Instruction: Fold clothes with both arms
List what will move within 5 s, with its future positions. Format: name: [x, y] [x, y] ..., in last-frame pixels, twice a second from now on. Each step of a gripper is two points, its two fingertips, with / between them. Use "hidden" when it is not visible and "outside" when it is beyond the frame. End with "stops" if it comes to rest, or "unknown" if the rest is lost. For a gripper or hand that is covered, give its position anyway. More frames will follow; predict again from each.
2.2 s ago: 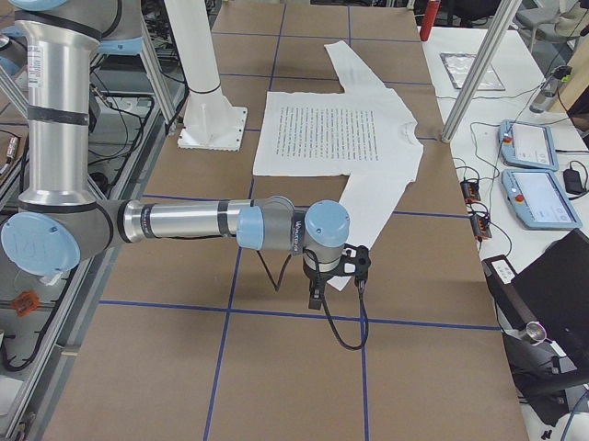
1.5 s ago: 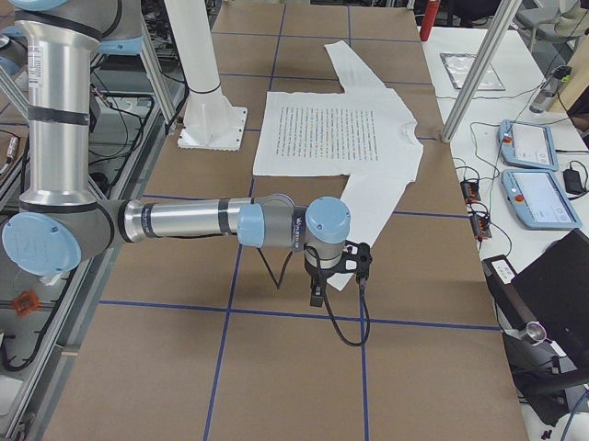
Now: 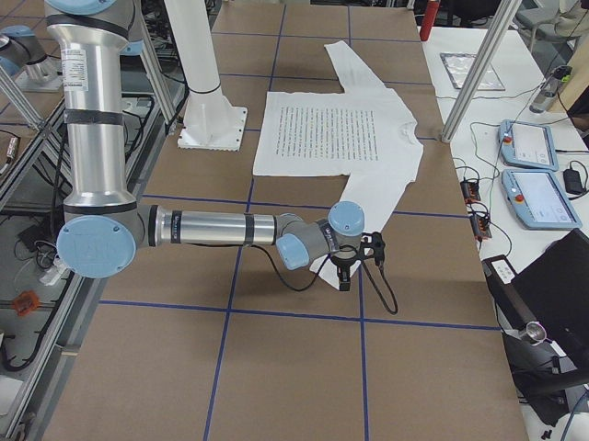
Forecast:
white long-sleeved printed shirt: [347, 147] [347, 147] [347, 147] [347, 147] [347, 147] [347, 145] [347, 143] [347, 140] [345, 135] [344, 130] [343, 128]
robot's right gripper: [340, 258]/[343, 285] [336, 256]/[338, 281] [332, 264]/[333, 289] [332, 269]/[333, 292] [333, 272]/[334, 288] [333, 273]/[333, 277] [339, 254]/[340, 254] [358, 199]/[358, 199] [369, 139]/[369, 140] [371, 89]/[371, 90] [362, 68]/[362, 69]

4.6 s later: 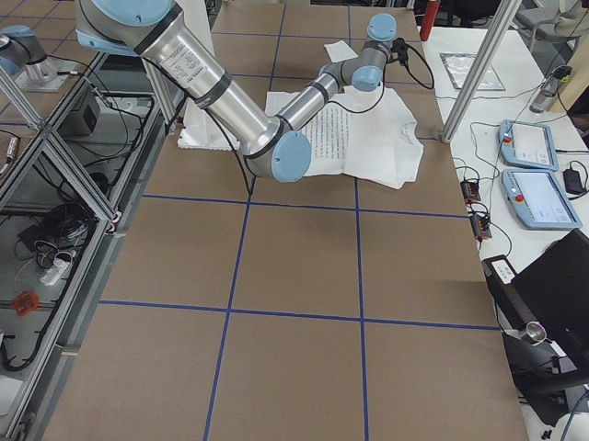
robot's left gripper: outside/[343, 4] outside/[343, 4] outside/[342, 4] outside/[343, 3] outside/[344, 3] [351, 1]/[349, 8] [344, 22]/[345, 29] [337, 33]/[337, 41] [334, 36]/[334, 44] stops
robot's right gripper: [369, 81]/[369, 81] [359, 68]/[359, 68] [355, 82]/[355, 83] [346, 86]/[347, 88] [341, 79]/[345, 91] [347, 90]/[348, 105] [357, 116]/[359, 132] [365, 140]/[369, 159] [368, 151]/[372, 171] stops

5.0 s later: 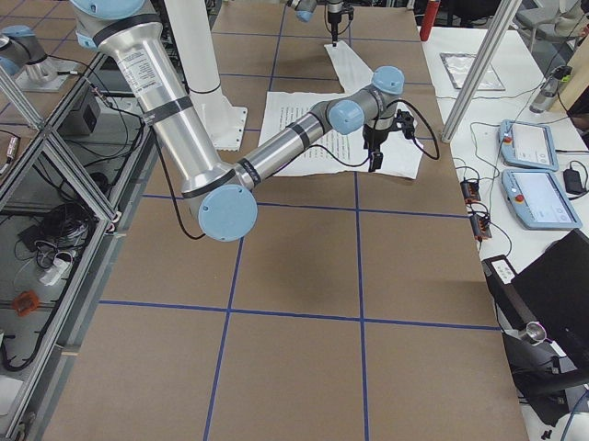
robot's left gripper: [333, 40]/[333, 47] [333, 41]/[333, 48] [333, 44]/[333, 49] [334, 46]/[334, 47] [337, 45]/[337, 45] [349, 39]/[349, 39] [363, 38]/[363, 39] [369, 46]/[370, 46] [371, 60]/[371, 60] [368, 81]/[368, 81] [362, 104]/[362, 104]
robot's right gripper: [366, 150]/[371, 171] [366, 150]/[371, 171] [366, 150]/[371, 171] [366, 150]/[371, 171] [365, 155]/[369, 177] [358, 176]/[362, 198] [348, 201]/[353, 224] [344, 209]/[349, 232] [344, 211]/[349, 234] [345, 215]/[349, 238] [346, 220]/[350, 244]

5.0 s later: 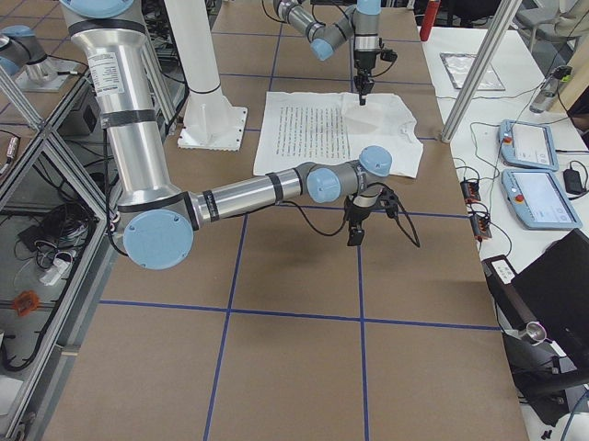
robot's left gripper: [361, 106]/[361, 106] [351, 128]/[351, 128] [346, 128]/[352, 135] [342, 119]/[347, 126] [328, 93]/[329, 101] [317, 73]/[316, 81] [312, 65]/[311, 73] stops
robot's right gripper: [346, 221]/[350, 244] [347, 226]/[351, 250] [348, 224]/[352, 247] [348, 205]/[351, 228] [328, 184]/[329, 206] [298, 165]/[297, 184] [273, 163]/[271, 181] [262, 163]/[261, 179] [258, 165]/[257, 179] [255, 167]/[255, 177] [254, 170]/[254, 172]

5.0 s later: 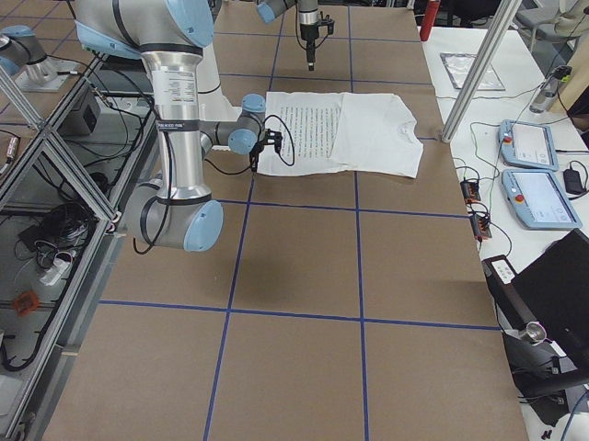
robot's left gripper: [312, 63]/[311, 71] [311, 64]/[310, 72] [293, 73]/[294, 82] [276, 81]/[278, 90] [270, 84]/[271, 94] [267, 90]/[268, 99] [266, 92]/[267, 99] [268, 92]/[269, 98] [268, 93]/[269, 98] [268, 96]/[268, 96] [269, 90]/[269, 91]
robot's right gripper: [254, 170]/[254, 171] [255, 164]/[255, 165] [259, 160]/[259, 161] [260, 158]/[260, 159] [261, 158]/[261, 158] [262, 158]/[262, 158] stops

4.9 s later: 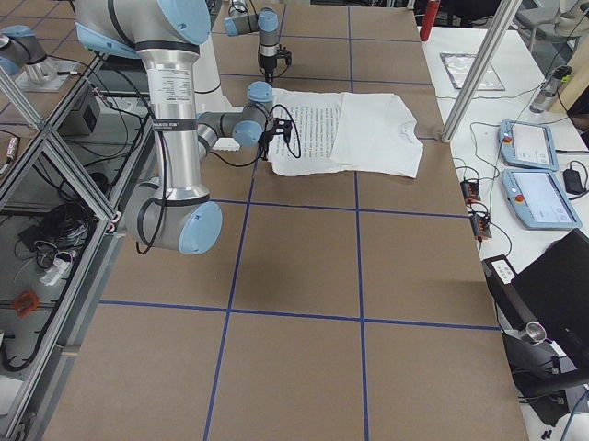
white long-sleeved printed shirt: [341, 133] [337, 130] [325, 128] [312, 127] [315, 127] [324, 128] [333, 128] [337, 130] stops
robot's left gripper: [269, 92]/[269, 93] [266, 80]/[266, 80] [251, 67]/[251, 67] [235, 61]/[235, 62] [258, 58]/[258, 58] [288, 59]/[288, 59] [318, 58]/[318, 58] [337, 66]/[337, 66] [345, 77]/[345, 77] [354, 81]/[354, 81] [359, 82]/[360, 82]
robot's right gripper: [265, 159]/[265, 159] [260, 152]/[260, 152] [238, 138]/[238, 139] [232, 130]/[232, 130] [259, 127]/[259, 127] [294, 124]/[293, 125] [326, 123]/[326, 124] [359, 129]/[359, 129] [374, 138]/[374, 138] [374, 145]/[374, 145] [371, 148]/[371, 148]

